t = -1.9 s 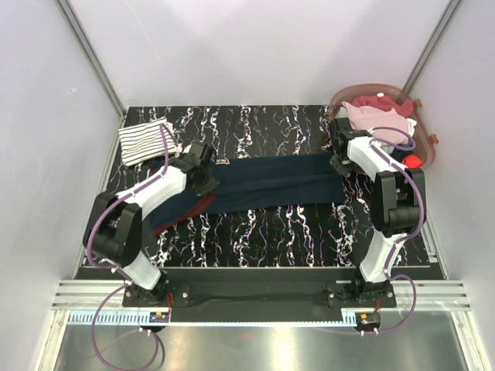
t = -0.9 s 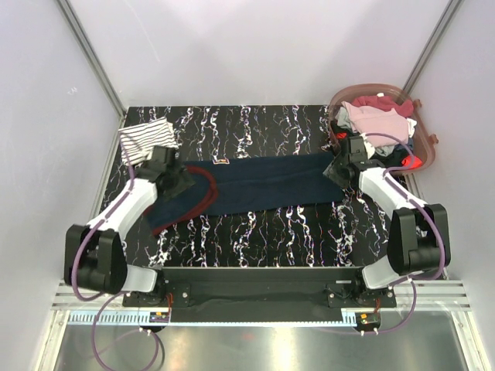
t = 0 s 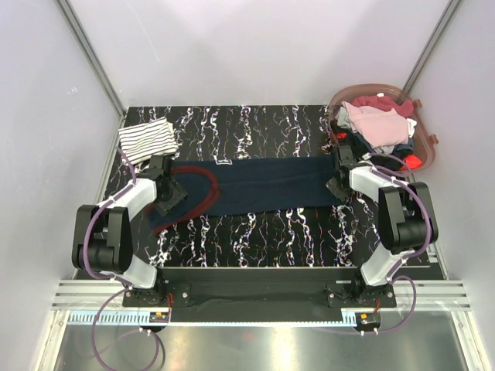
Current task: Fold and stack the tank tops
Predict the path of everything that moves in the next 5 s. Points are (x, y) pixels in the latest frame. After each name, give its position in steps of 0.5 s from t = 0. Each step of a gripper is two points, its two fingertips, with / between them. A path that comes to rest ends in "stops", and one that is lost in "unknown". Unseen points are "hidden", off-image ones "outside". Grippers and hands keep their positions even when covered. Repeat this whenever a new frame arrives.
navy tank top with maroon trim: (243, 188) (260, 190) (274, 189) (263, 186) (251, 185) (250, 185) stops
robot's left gripper: (171, 211)/(183, 201) (181, 195)/(192, 187) (223, 156)/(235, 151) (237, 133)/(247, 126) (206, 102)/(216, 93) (200, 105)/(217, 93) (192, 141)/(210, 130) (207, 150)/(220, 142) (213, 151)/(222, 146) (221, 140)/(224, 138) (204, 158)/(219, 149)
robot's right gripper: (335, 195)/(335, 195) (335, 216)/(335, 216) (327, 232)/(327, 232) (294, 242)/(294, 242) (227, 244)/(230, 245) (220, 222)/(236, 219) (262, 163)/(279, 168) (269, 143)/(281, 147) (266, 143)/(274, 146) (273, 143)/(276, 144) (279, 152)/(288, 156)

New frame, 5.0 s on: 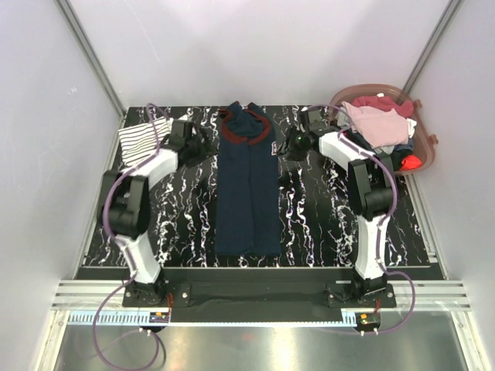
navy tank top with maroon trim: (247, 182) (247, 182) (247, 182) (247, 182) (248, 183) (248, 183) (248, 183) (248, 183) (247, 177) (247, 160) (247, 151)
robot's left gripper: (203, 161)/(218, 152) (197, 204)/(213, 197) (197, 221)/(213, 216) (199, 226)/(216, 221) (204, 235)/(221, 231) (208, 244)/(221, 241) (215, 251)/(225, 248) (221, 252)/(222, 251) (223, 235)/(223, 235) (224, 181)/(224, 181) (223, 150)/(223, 150)
robot's right gripper: (278, 155)/(287, 159) (252, 220)/(261, 219) (248, 241)/(249, 241) (246, 241)/(246, 241) (252, 248)/(256, 248) (263, 244)/(271, 244) (279, 251)/(288, 251) (283, 254)/(283, 254) (277, 240)/(277, 240) (275, 175)/(275, 175) (274, 141)/(274, 141)

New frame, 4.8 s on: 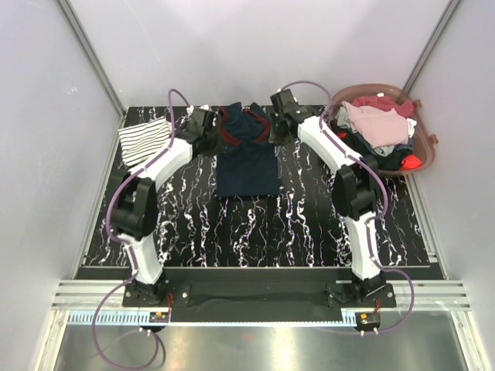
navy tank top with maroon trim: (247, 151) (247, 151) (247, 153) (247, 160) (248, 173) (248, 181) (247, 183) (247, 168) (247, 161) (247, 158) (247, 157)
robot's left gripper: (224, 151)/(224, 151) (223, 151)/(223, 151) (223, 157)/(223, 157) (229, 195)/(229, 195) (226, 229)/(226, 229) (227, 255)/(227, 255) (228, 250)/(228, 250) (226, 210)/(226, 210) (224, 183)/(224, 183) (221, 170)/(221, 170) (222, 165)/(222, 165)
robot's right gripper: (273, 144)/(273, 144) (275, 146)/(275, 146) (276, 159)/(276, 159) (277, 190)/(277, 190) (282, 227)/(282, 227) (287, 248)/(287, 248) (285, 232)/(285, 232) (282, 195)/(282, 195) (276, 168)/(276, 168) (272, 156)/(272, 156) (271, 154)/(271, 154)

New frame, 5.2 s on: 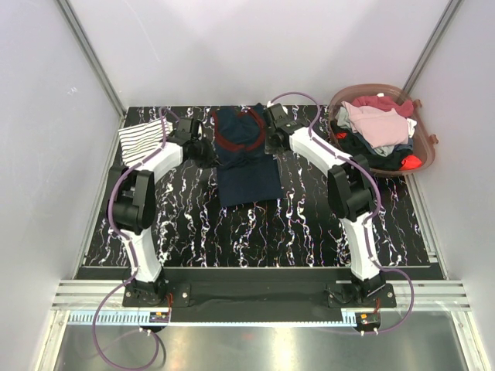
robot's left gripper: (221, 164)/(221, 164) (210, 165)/(225, 155) (210, 166)/(223, 159) (213, 162)/(223, 157) (217, 160)/(220, 158) (219, 159)/(219, 159) (220, 154)/(220, 154) (217, 159)/(224, 156) (212, 173)/(226, 168) (215, 198)/(227, 193) (221, 201)/(226, 198)
robot's right gripper: (270, 152)/(271, 152) (269, 156)/(286, 156) (269, 153)/(277, 153) (268, 154)/(273, 154) (269, 159)/(271, 159) (271, 158)/(271, 158) (274, 151)/(274, 151) (269, 154)/(279, 155) (274, 165)/(286, 167) (275, 186)/(285, 188) (278, 194)/(281, 194)

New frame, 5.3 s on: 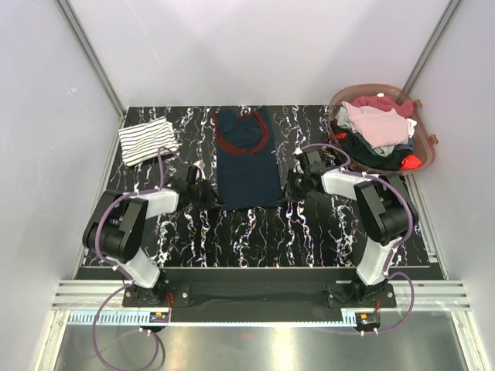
navy tank top with maroon trim: (247, 160) (247, 178) (247, 180) (247, 182) (248, 186) (251, 192) (254, 196) (254, 191) (255, 187) (255, 183) (254, 180)
robot's left gripper: (223, 204)/(223, 204) (215, 226)/(217, 225) (210, 233)/(220, 230) (218, 232)/(218, 232) (218, 231)/(218, 231) (224, 229)/(224, 229) (233, 239)/(233, 239) (230, 218)/(230, 218) (227, 189)/(227, 189) (223, 175)/(223, 175) (219, 167)/(219, 167)
robot's right gripper: (280, 200)/(280, 200) (274, 230)/(281, 231) (275, 234)/(284, 235) (278, 235)/(278, 235) (283, 228)/(283, 228) (292, 226)/(292, 226) (297, 225)/(297, 225) (292, 200)/(292, 200) (290, 172)/(290, 172) (280, 154)/(280, 154) (273, 146)/(273, 146)

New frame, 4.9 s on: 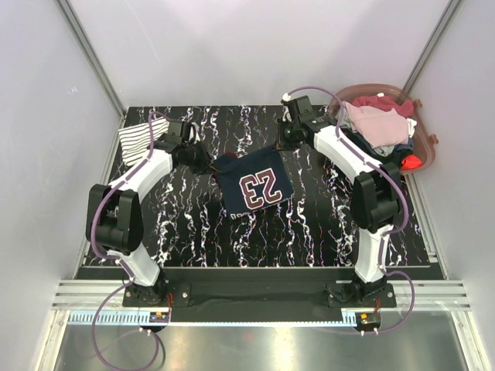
navy tank top with maroon trim: (254, 181) (252, 173) (247, 165) (246, 166) (248, 165) (249, 166) (248, 168) (248, 171) (251, 191) (253, 196) (253, 196)
robot's left gripper: (219, 170)/(219, 170) (219, 161)/(219, 161) (211, 153)/(214, 151) (203, 154)/(214, 147) (212, 171)/(222, 165) (214, 174)/(225, 169) (214, 183)/(225, 177) (223, 188)/(223, 188) (217, 214)/(227, 211) (210, 189)/(223, 185) (216, 183)/(226, 179)
robot's right gripper: (275, 149)/(275, 149) (271, 140)/(271, 140) (262, 133)/(266, 133) (262, 139)/(273, 139) (272, 156)/(281, 156) (273, 161)/(278, 161) (274, 167)/(278, 167) (276, 171)/(276, 171) (278, 202)/(285, 202) (274, 178)/(282, 179) (275, 174)/(283, 175)

